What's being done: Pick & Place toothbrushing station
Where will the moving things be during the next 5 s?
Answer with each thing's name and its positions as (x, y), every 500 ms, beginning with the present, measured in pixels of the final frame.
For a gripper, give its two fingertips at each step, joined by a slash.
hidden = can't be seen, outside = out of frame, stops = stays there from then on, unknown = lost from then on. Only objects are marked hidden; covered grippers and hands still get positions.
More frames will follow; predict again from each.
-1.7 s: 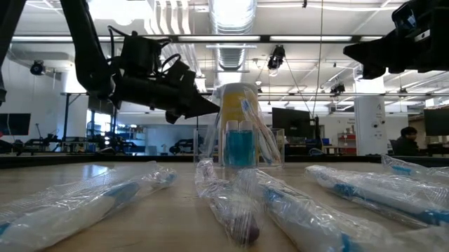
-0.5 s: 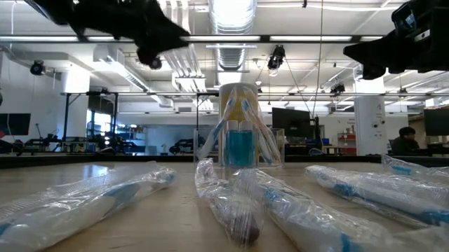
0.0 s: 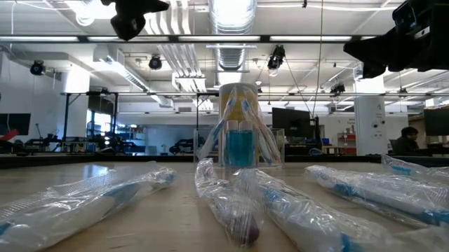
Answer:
wrapped blue and white toothbrush: (88, 205) (88, 205) (88, 205) (88, 205) (88, 205) (88, 205) (85, 205) (74, 205) (68, 203) (64, 179) (60, 150)
robot's left gripper: (166, 5)/outside (149, 47)/(148, 29) (156, 67)/(156, 66) (155, 123)/(156, 122) (161, 119)/(162, 117) (186, 114)/(187, 113) (145, 172)/(173, 167) (119, 157)/(153, 150) (105, 194)/(136, 200) (102, 205)/(115, 210) (123, 130)/(124, 130)
robot's right gripper: (343, 47)/(343, 47) (343, 45)/(343, 45) (348, 17)/(348, 17) (353, 3)/(353, 3) (353, 3)/(353, 3) (350, 10)/(350, 10) (348, 16)/(348, 16) stops

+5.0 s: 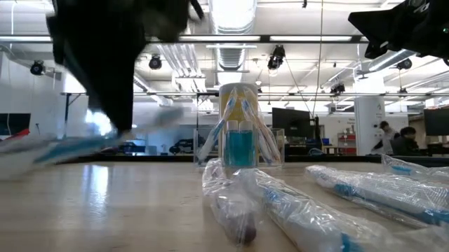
wrapped blue and white toothbrush: (60, 150) (87, 68) (110, 30) (130, 21) (154, 19) (189, 52) (202, 87) (204, 110) (205, 125) stops
robot's left gripper: (123, 130)/(124, 130) outside (109, 10)/(109, 10) (97, 36)/(97, 36) (153, 5)/(153, 5) (192, 35)/(192, 35) (205, 74)/(205, 74) (207, 101)/(207, 101) (204, 118)/(204, 118) (202, 109)/(204, 108) (196, 96)/(201, 93)
robot's right gripper: (348, 16)/(348, 17) (347, 21)/(347, 21) (347, 21)/(347, 21) (347, 21)/(347, 21) (342, 33)/(342, 33) (343, 25)/(343, 25) (345, 17)/(345, 17) stops

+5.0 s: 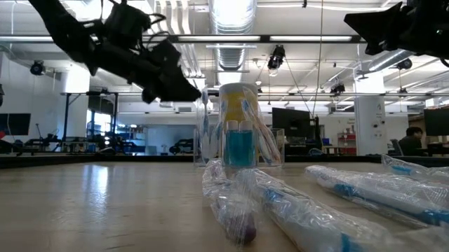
robot's left gripper: (196, 96)/(201, 93) (175, 56)/(173, 52) (142, 48)/(142, 47) (128, 67)/(128, 67) (124, 78)/(124, 77) (124, 67)/(124, 67) (124, 63)/(124, 62) (123, 71)/(123, 70) (122, 75)/(122, 74) stops
robot's right gripper: (344, 18)/(343, 18) (343, 18)/(343, 18) (343, 18)/(343, 18) (342, 20)/(342, 20) (343, 18)/(343, 18) (342, 19)/(342, 19) (335, 48)/(335, 48) (343, 49)/(343, 49) (386, 69)/(386, 69) outside outside

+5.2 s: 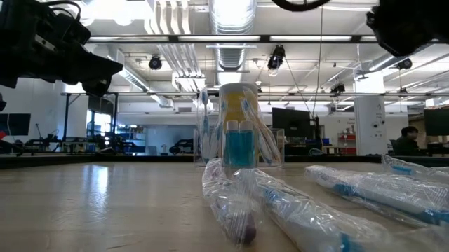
wrapped blue and white toothbrush: (431, 174) (435, 173) (439, 172) (436, 172) (434, 173) (434, 173) (434, 173) (433, 173) (429, 173) (421, 174) (417, 175)
robot's left gripper: (122, 76)/(121, 76) (117, 88)/(116, 88) (117, 89)/(116, 89) (114, 96)/(113, 96) (112, 99)/(111, 99) (111, 101)/(110, 100) (108, 99)/(107, 99) stops
robot's right gripper: outside outside outside outside outside outside outside outside outside (430, 88)/(430, 89) outside

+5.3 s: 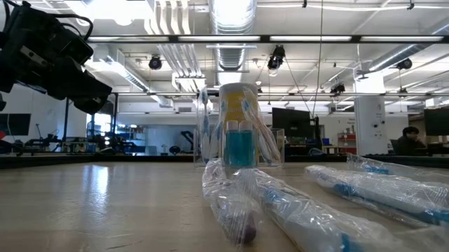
wrapped blue and white toothbrush: hidden (377, 1) (393, 8) (377, 15) (322, 8) (283, 31) (269, 77) (263, 105) (264, 122) stops
robot's right gripper: outside outside outside outside outside (263, 16)/(263, 16) (253, 63)/(253, 63) (260, 90)/(260, 90) (255, 108)/(255, 108) (257, 108)/(257, 108) (259, 99)/(265, 101)

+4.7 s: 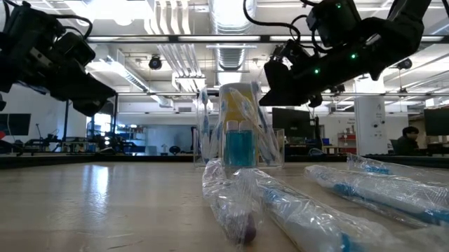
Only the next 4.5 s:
wrapped blue and white toothbrush: (417, 175) (417, 175) (417, 175) (417, 175) (417, 175) (417, 175) (417, 175) (414, 174) (422, 177) (436, 180)
robot's right gripper: (258, 104)/(259, 104) (267, 66)/(273, 70) (331, 18)/(331, 27) (376, 88)/(377, 95) (400, 123)/(401, 132) (428, 104)/(433, 120) outside outside outside outside

